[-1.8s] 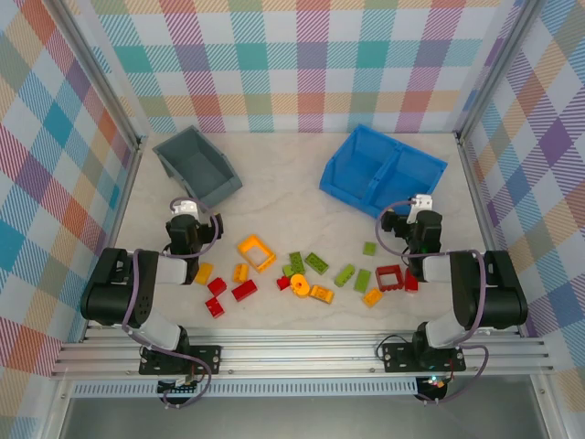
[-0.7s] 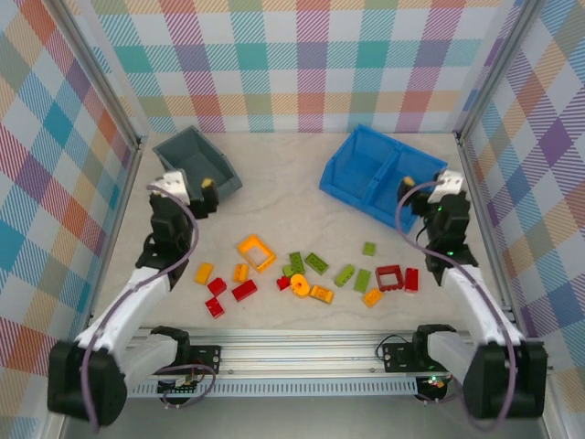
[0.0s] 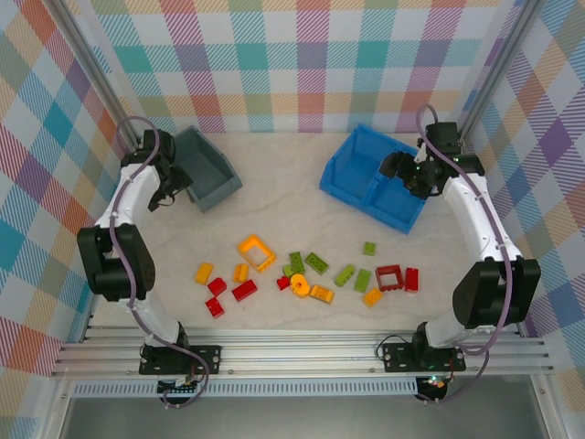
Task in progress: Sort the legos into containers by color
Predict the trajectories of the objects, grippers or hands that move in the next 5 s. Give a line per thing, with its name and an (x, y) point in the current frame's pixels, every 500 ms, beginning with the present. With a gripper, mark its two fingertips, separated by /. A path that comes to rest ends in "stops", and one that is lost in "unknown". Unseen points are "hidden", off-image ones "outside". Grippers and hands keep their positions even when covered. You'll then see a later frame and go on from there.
gray bin: (197, 168) (197, 168) (208, 170) (228, 175) (248, 179) (261, 182) stops
blue two-compartment bin: (383, 178) (383, 178) (383, 178) (369, 179) (354, 180) (341, 180) stops
robot's left gripper: (157, 202)/(180, 186) (170, 181)/(183, 172) (186, 179)/(188, 178) (223, 179)/(225, 179) (238, 184)/(240, 184) (238, 184)/(240, 184) (227, 178)/(242, 176) (211, 222)/(223, 216) (236, 256)/(246, 249) (240, 255)/(245, 251) (243, 253)/(250, 248)
robot's right gripper: (384, 171)/(405, 185) (374, 177)/(394, 188) (372, 169)/(390, 177) (366, 174)/(371, 175) (346, 178)/(351, 178) (337, 174)/(341, 174) (330, 167)/(345, 169) (331, 197)/(349, 195) (309, 280)/(325, 271) stops

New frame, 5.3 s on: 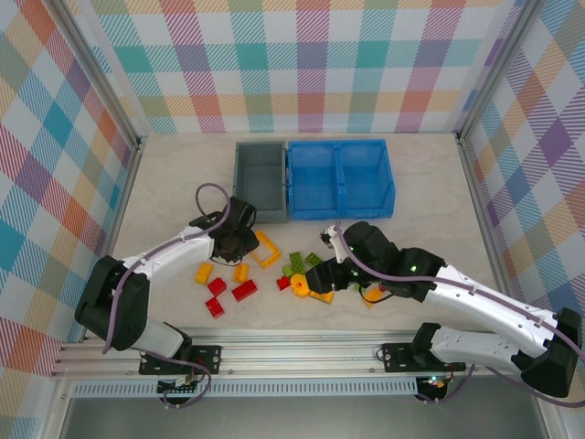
orange lego window frame: (261, 249) (262, 233) (262, 210) (260, 167) (268, 179) stops
red lego window frame: (389, 278) (389, 278) (389, 278) (389, 278) (389, 278) (389, 278) (389, 278) (389, 278) (382, 244) (373, 201) (364, 174)
robot's left gripper: (243, 251)/(252, 245) (250, 253)/(250, 253) (252, 199)/(252, 199) (250, 166)/(250, 166) (260, 175)/(261, 175) (258, 170)/(268, 169) (290, 221)/(306, 223) (303, 266)/(317, 274) (303, 263)/(317, 270) (323, 205)/(344, 208) (335, 198)/(357, 201)
robot's right gripper: (306, 278)/(322, 269) (306, 278)/(322, 269) (307, 260)/(325, 252) (285, 218)/(307, 209) (299, 217)/(322, 209) (368, 236)/(390, 241) (392, 281)/(405, 294) (388, 278)/(395, 290) (390, 275)/(390, 275) (368, 182)/(368, 182) (367, 176)/(367, 176)

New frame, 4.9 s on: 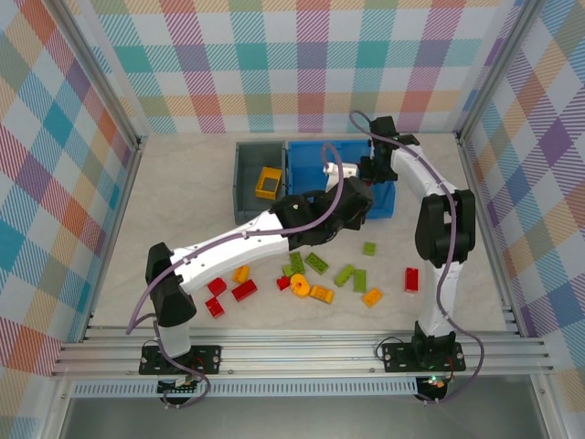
red lego window frame: (367, 175) (355, 173) (355, 179) stops
long green lego brick: (297, 263) (297, 263) (297, 263) (297, 263) (297, 263) (297, 262) (296, 258) (310, 184) (319, 179) (326, 184) (326, 183)
robot's left gripper: (335, 198)/(357, 201) (319, 217)/(338, 220) (280, 237)/(299, 236) (279, 250)/(297, 247) (285, 254)/(302, 251) (286, 256)/(300, 254) (288, 248)/(297, 247) (304, 169)/(313, 168) (311, 174)/(320, 172) (313, 172)/(328, 169) (325, 194)/(344, 193)
robot's right gripper: (370, 178)/(370, 178) (357, 176)/(361, 176) (357, 163)/(371, 163) (328, 241)/(347, 237) (339, 256)/(360, 252) (340, 258)/(360, 253) (340, 257)/(360, 253) (341, 224)/(361, 220) (341, 216)/(363, 213) (366, 226)/(391, 231) (401, 257)/(425, 269)

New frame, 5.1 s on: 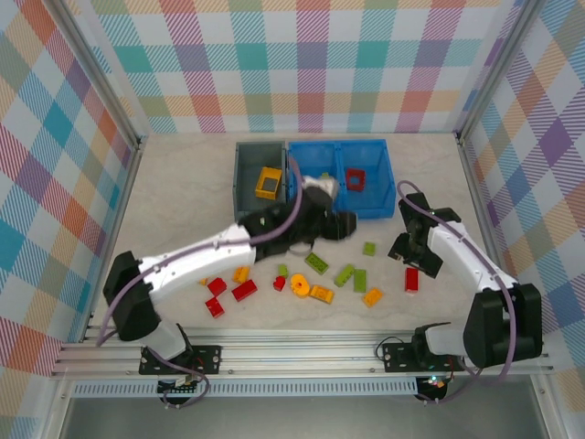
long red lego brick: (411, 280) (411, 280) (397, 270) (383, 235) (367, 195) hidden hidden hidden (354, 201) stops
robot's left gripper: (332, 217)/(351, 218) (331, 273)/(350, 279) (327, 263)/(345, 269) (309, 239)/(329, 242) (328, 225)/(348, 231) (348, 224)/(370, 231) (260, 234)/(281, 233) (228, 265)/(249, 263) (233, 269)/(252, 268) (237, 271)/(247, 271) (254, 228)/(262, 228)
robot's right gripper: (400, 258)/(425, 270) (396, 266)/(420, 278) (394, 270)/(403, 274) (382, 213)/(390, 217) (361, 187)/(369, 190) (352, 184)/(368, 190) (345, 167)/(366, 171) (288, 301)/(306, 285) (282, 305)/(301, 288) (283, 301)/(302, 286) (288, 278)/(310, 264)

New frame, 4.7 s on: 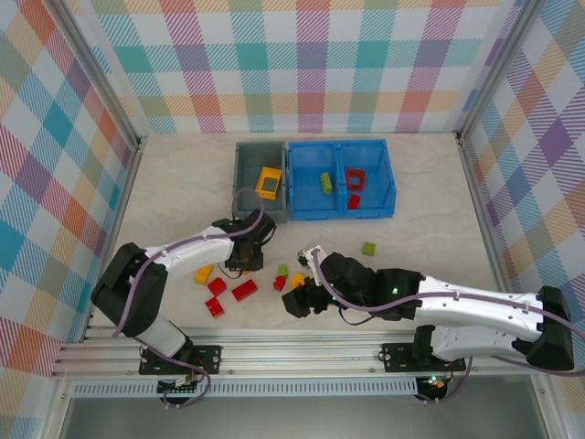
small orange lego brick: (247, 265) hidden hidden (255, 174) (253, 179) stops
square green lego brick: (369, 249) hidden hidden hidden hidden hidden (368, 250) hidden (310, 202) (309, 208) (309, 208)
robot's left gripper: (241, 263)/(250, 263) (260, 200)/(268, 200) (253, 159)/(260, 158) (249, 166)/(262, 166) (250, 155)/(268, 154) (296, 252)/(319, 259) (296, 262)/(319, 269) (271, 235)/(296, 237) (263, 223)/(288, 223) (246, 238)/(270, 236) (187, 281)/(213, 270)
robot's right gripper: (284, 298)/(304, 282) (291, 266)/(314, 254) (277, 217)/(303, 211) (265, 210)/(289, 204) (332, 213)/(357, 217) (355, 242)/(378, 248) (361, 247)/(373, 250) (321, 208)/(330, 208) (307, 203)/(319, 202) (305, 193)/(324, 192) (263, 290)/(281, 277)

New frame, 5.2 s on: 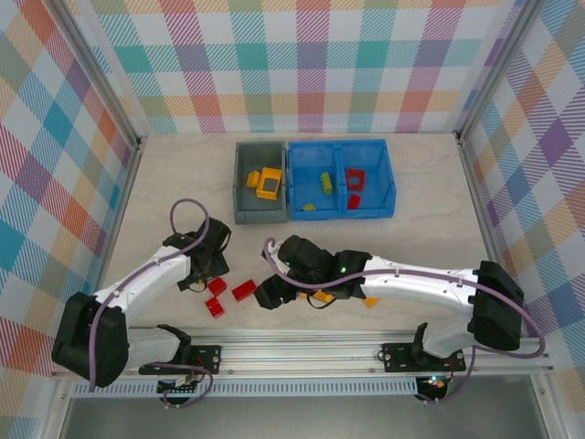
yellow-orange lego brick: (204, 273) (204, 273) (204, 273) hidden hidden (256, 204) stops
robot's left gripper: (188, 279)/(215, 269) (195, 277)/(220, 269) (204, 277)/(216, 272) (211, 246)/(221, 242) (250, 193)/(260, 192) (248, 195)/(260, 195) (245, 186)/(264, 186) (210, 225)/(234, 220) (167, 267)/(188, 256) stops
robot's right gripper: (258, 295)/(275, 282) (253, 292)/(271, 280) (250, 291)/(268, 279) (259, 269)/(279, 257) (285, 224)/(309, 219) (289, 223)/(313, 218) (297, 236)/(321, 231) (263, 287)/(285, 271) (233, 302)/(258, 280) (236, 299)/(260, 282) (239, 292)/(256, 281)

